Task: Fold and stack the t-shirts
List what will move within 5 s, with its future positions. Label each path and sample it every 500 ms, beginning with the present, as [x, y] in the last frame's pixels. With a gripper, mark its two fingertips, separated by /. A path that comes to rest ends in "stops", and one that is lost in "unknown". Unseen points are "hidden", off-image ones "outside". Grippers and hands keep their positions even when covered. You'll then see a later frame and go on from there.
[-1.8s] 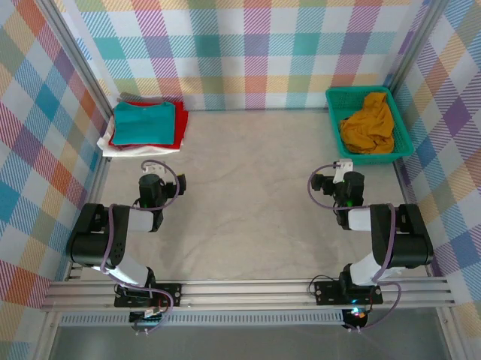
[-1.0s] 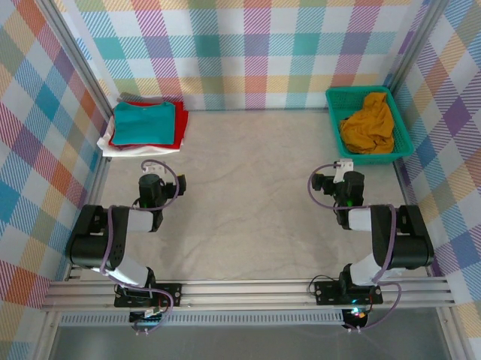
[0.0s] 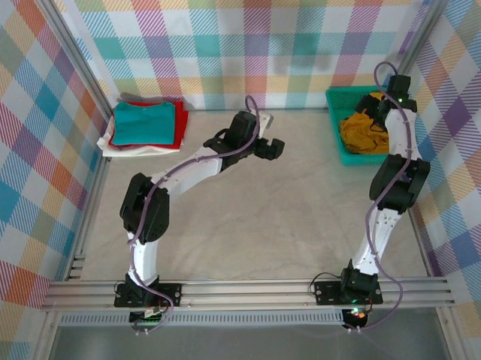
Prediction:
mustard yellow t-shirt: [369, 127] [367, 127] [363, 124] [346, 105] [283, 131] [256, 167] [253, 174] [252, 173] [251, 173] [248, 172] [244, 171]
robot's left gripper: [257, 128]/[280, 139] [257, 140]/[280, 150] [255, 140]/[278, 150] [235, 113]/[262, 123] [195, 123]/[224, 131] [210, 164]/[232, 172] [237, 169]/[255, 176] [247, 171]/[248, 172] [214, 156]/[214, 156] [198, 155]/[198, 155] [189, 159]/[189, 159]
robot's right gripper: [365, 109]/[386, 121] [355, 123]/[372, 134] [362, 120]/[363, 120] [376, 57]/[376, 58] [302, 60]/[303, 59] [254, 127]/[267, 127] [280, 181]/[293, 185] [278, 202]/[289, 206] [281, 205]/[282, 206] [245, 218]/[256, 212] [252, 212]/[252, 211]

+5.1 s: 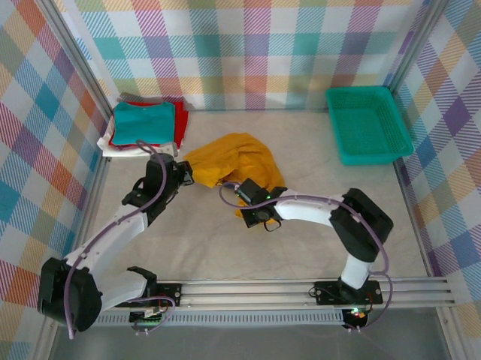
mustard yellow t-shirt: [243, 171] [247, 176] [251, 181] [254, 186] [254, 190] [253, 195] [253, 197] [253, 197] [253, 196] [253, 195] [258, 192]
robot's left gripper: [185, 160]/[185, 159] [133, 170]/[134, 170] [116, 99]/[117, 99] [170, 77]/[191, 77] [182, 153]/[200, 151] [195, 151]/[208, 148] [193, 159]/[205, 155] [199, 155]/[202, 154] [200, 149]/[200, 149] [205, 136]/[205, 136] [231, 107]/[242, 108]
robot's right gripper: [255, 210]/[255, 210] [305, 178]/[306, 178] [339, 127]/[339, 127] [314, 93]/[336, 93] [293, 148]/[310, 148] [282, 168]/[295, 168] [281, 166]/[295, 166] [280, 165]/[295, 165] [279, 165]/[294, 165] [280, 163]/[296, 163] [280, 159]/[296, 159]

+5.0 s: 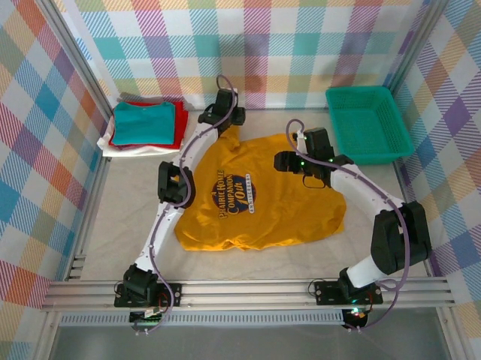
mustard yellow t-shirt: [258, 192] [256, 191] [254, 191] [252, 192] [252, 193] [252, 192] [253, 189] [253, 187] [252, 185] [252, 179] [252, 173]
robot's left gripper: [231, 107]/[242, 108] [190, 107]/[204, 106] [190, 170]/[191, 169] [169, 183]/[169, 183] [186, 128]/[192, 125] [198, 132]/[206, 128] [206, 117]/[207, 116] [198, 119]/[213, 115] [181, 143]/[190, 139] [192, 152]/[199, 150] [200, 128]/[207, 125]
robot's right gripper: [280, 159]/[296, 160] [282, 153]/[298, 154] [293, 153]/[300, 155] [302, 170]/[305, 172] [307, 178]/[310, 179] [309, 169]/[312, 170] [307, 168]/[310, 170] [306, 167]/[310, 169] [301, 164]/[301, 164] [304, 156]/[304, 156] [303, 138]/[303, 138]

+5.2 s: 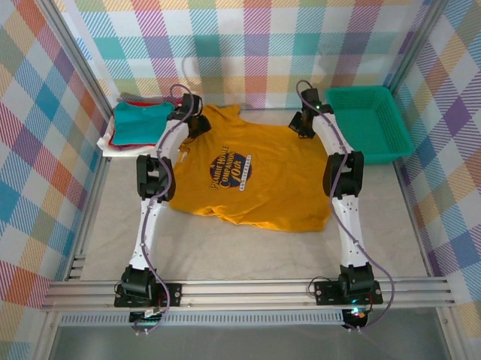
mustard yellow t-shirt: [252, 171] [252, 171] [252, 171] [252, 170] [252, 170] [252, 169] [253, 169] [255, 168] [261, 164] stops
robot's left gripper: [198, 126]/[206, 123] [160, 143]/[175, 137] [170, 214]/[183, 208] [180, 194]/[187, 191] [187, 183]/[187, 183] [184, 171]/[191, 169] [177, 206]/[189, 201] [188, 183]/[188, 183] [213, 153]/[222, 152] [193, 187]/[206, 184] [199, 189]/[199, 189]
robot's right gripper: [301, 128]/[301, 128] [307, 153]/[316, 156] [321, 217]/[332, 223] [318, 218]/[327, 224] [323, 223]/[325, 225] [333, 214]/[333, 214] stops

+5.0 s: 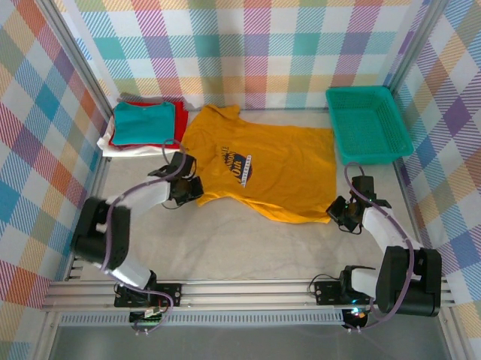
mustard yellow t-shirt: [259, 164] [252, 174] [247, 177] [247, 177] [247, 177] [247, 177] [247, 177] [247, 183] [247, 189] stops
robot's left gripper: [198, 189]/[198, 189] [193, 233]/[198, 232] [160, 241]/[173, 232] [167, 244]/[167, 244] [166, 223]/[166, 223] [167, 225]/[168, 225] [146, 225]/[146, 224] [140, 224]/[140, 224] [147, 224]/[147, 224] stops
robot's right gripper: [335, 214]/[336, 214] [337, 215]/[337, 215] [337, 212]/[337, 213] [333, 216]/[339, 221] [328, 225]/[337, 234] [328, 222]/[332, 227] [339, 221]/[339, 221] [343, 229]/[344, 229] [324, 229]/[332, 236] [312, 244]/[324, 253] [322, 243]/[322, 243]

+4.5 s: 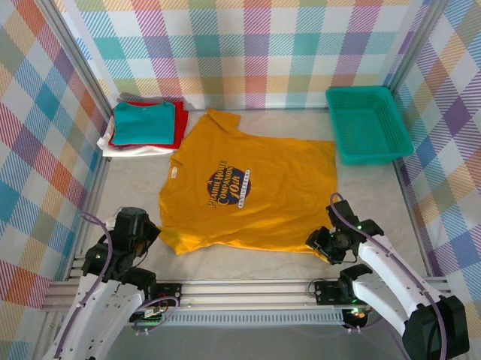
mustard yellow t-shirt: [247, 190] [247, 188] [247, 185] [250, 180] [250, 176] stops
robot's left gripper: [149, 223]/[149, 223] [147, 224]/[147, 224] [144, 219]/[144, 219] [167, 186]/[168, 186] [178, 159]/[178, 159] [184, 135]/[195, 135] [190, 175]/[201, 173] [201, 182]/[210, 180] [195, 186]/[205, 183] [198, 188]/[203, 186] [202, 177]/[202, 177]
robot's right gripper: [312, 244]/[324, 253] [321, 243]/[322, 243] [333, 240]/[333, 240] [333, 215]/[333, 215] [330, 203]/[331, 203] [329, 178]/[338, 183] [317, 178]/[328, 182] [312, 176]/[323, 180] [310, 173]/[321, 177] stops

